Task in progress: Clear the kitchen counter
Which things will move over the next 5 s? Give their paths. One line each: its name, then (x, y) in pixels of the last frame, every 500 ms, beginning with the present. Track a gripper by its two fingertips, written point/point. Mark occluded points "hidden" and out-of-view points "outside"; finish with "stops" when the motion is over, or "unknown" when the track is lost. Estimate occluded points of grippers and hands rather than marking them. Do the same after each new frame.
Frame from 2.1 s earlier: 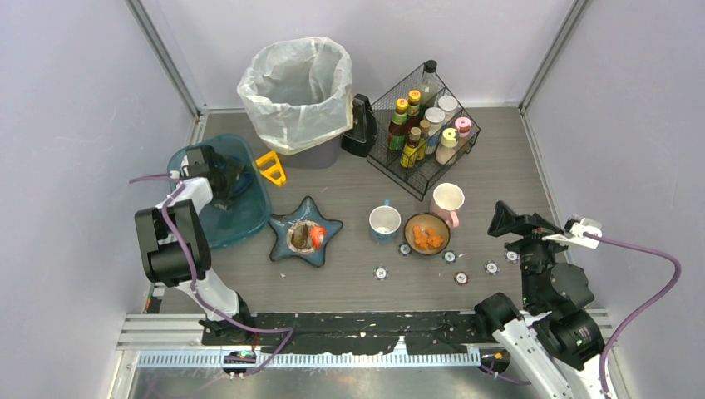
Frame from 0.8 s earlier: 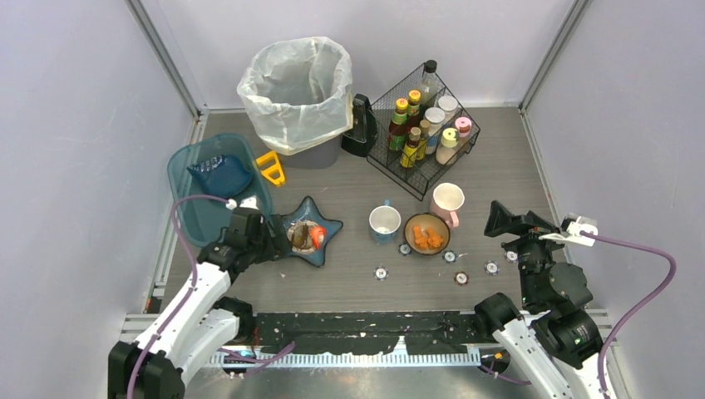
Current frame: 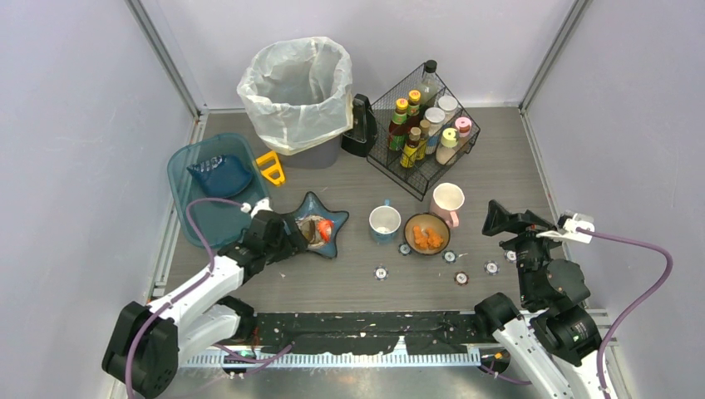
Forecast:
blue star-shaped dish: (313, 228) (313, 228) (319, 227) (323, 227) (314, 206) (297, 150) (275, 89) (267, 53) (296, 35) (281, 38) (252, 42)
red shrimp-like food piece: (325, 229) (325, 229) (330, 227) (335, 226) (327, 208) (314, 151) (290, 87) (282, 58) (305, 55) hidden hidden
dark brown food piece: (308, 230) (307, 230) (314, 229) (318, 229) (309, 210) (291, 155) (270, 92) (263, 58) hidden hidden hidden
robot's left gripper: (283, 250)/(305, 240) (284, 241)/(295, 234) (297, 239)/(305, 236) (303, 242)/(305, 241) (291, 219)/(293, 218) (271, 165)/(273, 164) (250, 103)/(252, 101) (247, 69)/(249, 68) (267, 35)/(269, 35) (256, 32)/(258, 33) (227, 39)/(230, 40)

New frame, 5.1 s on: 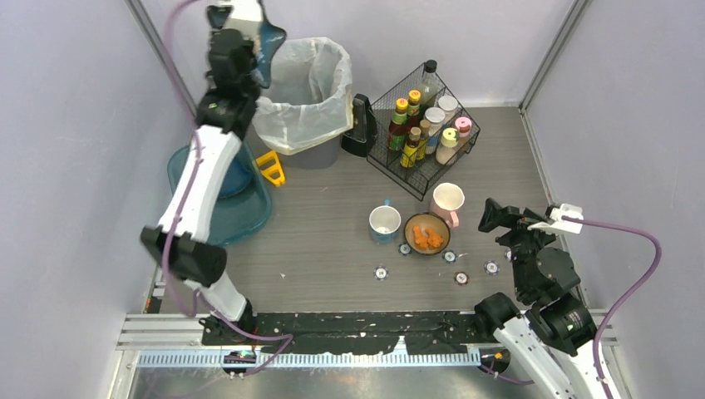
blue star-shaped dish: (249, 43) (201, 118) (216, 177) (215, 171) (218, 174) stops
robot's left gripper: (216, 43)/(219, 44) (173, 141)/(175, 140) (198, 200)/(200, 199) (199, 189)/(200, 187) (203, 192)/(205, 189) (193, 190)/(206, 172) (190, 171)/(215, 148) (235, 179)/(270, 173) (241, 216)/(276, 217) (253, 217)/(285, 216) (292, 220)/(321, 223)
robot's right gripper: (488, 199)/(524, 208) (490, 199)/(525, 208) (490, 200)/(525, 208) (490, 200)/(525, 208) (488, 199)/(523, 208) (486, 200)/(521, 207) (466, 199)/(501, 204) (443, 220)/(472, 224) (445, 231)/(458, 235) (444, 238)/(449, 239) (452, 246)/(454, 246)

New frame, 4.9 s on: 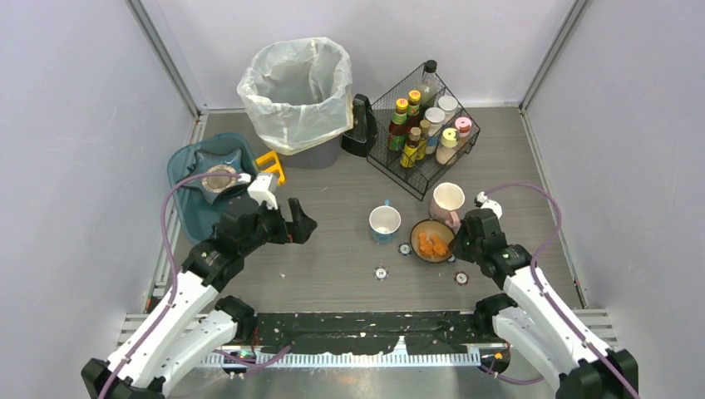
round brown bowl: (433, 240) (416, 246) (392, 264) (381, 265) (363, 244) (344, 223) (317, 175) (283, 100) (282, 62) (297, 66) (288, 62)
orange fried food pieces: (432, 245) (414, 250) (390, 266) (380, 266) (362, 245) (343, 225) (317, 177) (283, 103) (284, 61) hidden hidden
robot's left gripper: (286, 220)/(315, 222) (328, 221)/(356, 230) (353, 232)/(376, 241) (362, 242)/(372, 248) (363, 249)/(366, 251) (336, 236)/(338, 237) (289, 163)/(291, 163) (250, 88)/(253, 87) (251, 53)/(253, 53) (281, 47)/(283, 48) (275, 42)/(276, 43)
robot's right gripper: (451, 246)/(453, 246) (435, 243)/(437, 243) (409, 252)/(411, 251) (398, 250)/(400, 249) (394, 249)/(396, 247) (384, 236)/(411, 223) (399, 227)/(431, 215) stops

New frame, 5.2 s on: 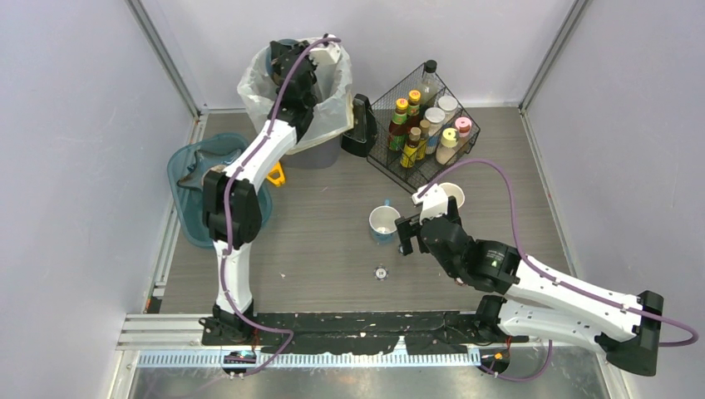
round brown bowl: (285, 61) (261, 62) (214, 103) (217, 165) (215, 162) (215, 165) stops
robot's left gripper: (273, 43)/(274, 44) (235, 34)/(238, 35) (183, 109)/(186, 109) (198, 176)/(200, 174) (198, 172)/(199, 171) (200, 177)/(201, 175) (192, 180)/(207, 168) (193, 168)/(222, 150) (256, 203)/(288, 199) (289, 235)/(315, 233) (304, 219)/(325, 217)
robot's right gripper: (402, 229)/(434, 215) (407, 227)/(441, 214) (410, 228)/(443, 216) (409, 229)/(442, 217) (408, 230)/(441, 218) (407, 231)/(440, 219) (404, 233)/(437, 220) (401, 222)/(433, 212) (394, 219)/(418, 213) (391, 221)/(396, 220) (389, 214)/(392, 214)

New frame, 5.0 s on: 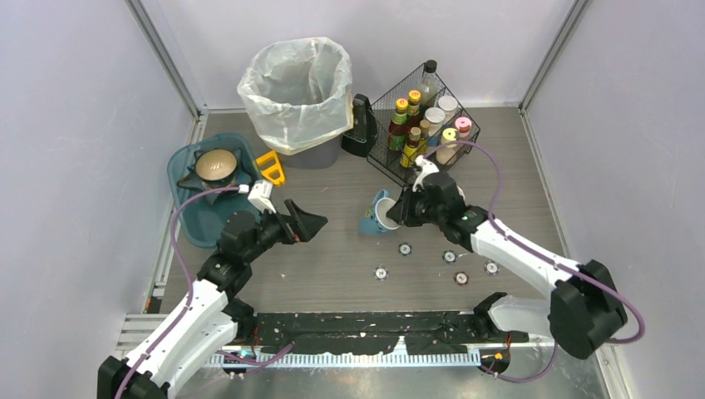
blue mug: (380, 215) (374, 206) (371, 201) (373, 204) (358, 200) (306, 190) (251, 211) (211, 227) stops
robot's left gripper: (304, 219)/(325, 217) (333, 210)/(345, 214) (355, 204)/(359, 210) (368, 204)/(368, 208) (359, 207)/(362, 212) (281, 192)/(303, 194) (202, 214)/(228, 206) (190, 225)/(212, 213) (195, 227)/(216, 215) (200, 228)/(219, 217) (188, 226)/(218, 207)
robot's right gripper: (389, 214)/(392, 214) (378, 197)/(380, 197) (376, 193)/(377, 192) (377, 196)/(377, 195) (379, 198)/(379, 192) (386, 202)/(400, 196) (394, 208)/(414, 200) (398, 209)/(419, 199) (400, 209)/(422, 197) (403, 209)/(426, 198) (415, 199)/(443, 194)

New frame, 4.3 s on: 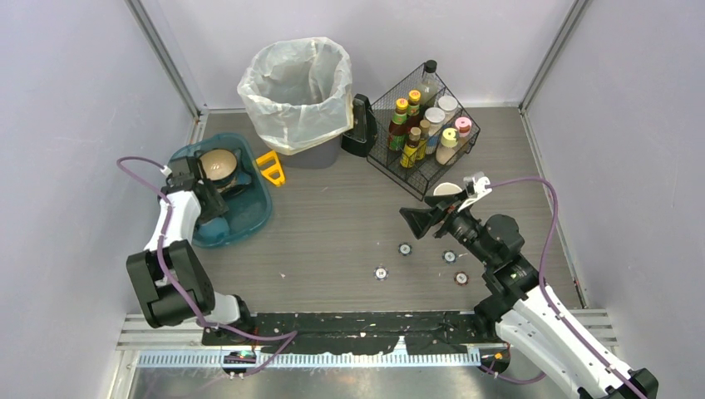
pink mug: (446, 203) (446, 203) (446, 203) (446, 203) (442, 205) (436, 207) (405, 204) (384, 192) (375, 185) stops
robot's left gripper: (199, 227)/(219, 216) (192, 228)/(221, 211) (196, 208)/(231, 194) (247, 218)/(279, 221) (251, 218)/(284, 224) (258, 219)/(290, 225) (288, 211)/(311, 216) (328, 203)/(342, 210) (354, 194)/(363, 197) (363, 189)/(368, 190) (364, 186)/(366, 186)
robot's right gripper: (402, 209)/(424, 197) (409, 205)/(436, 197) (432, 191)/(465, 192) (450, 189)/(482, 193) (456, 193)/(467, 194) (452, 204)/(454, 205) (423, 200)/(425, 201) (403, 186)/(404, 186) (396, 178)/(396, 178) (390, 180)/(390, 180) (390, 181)/(390, 181)

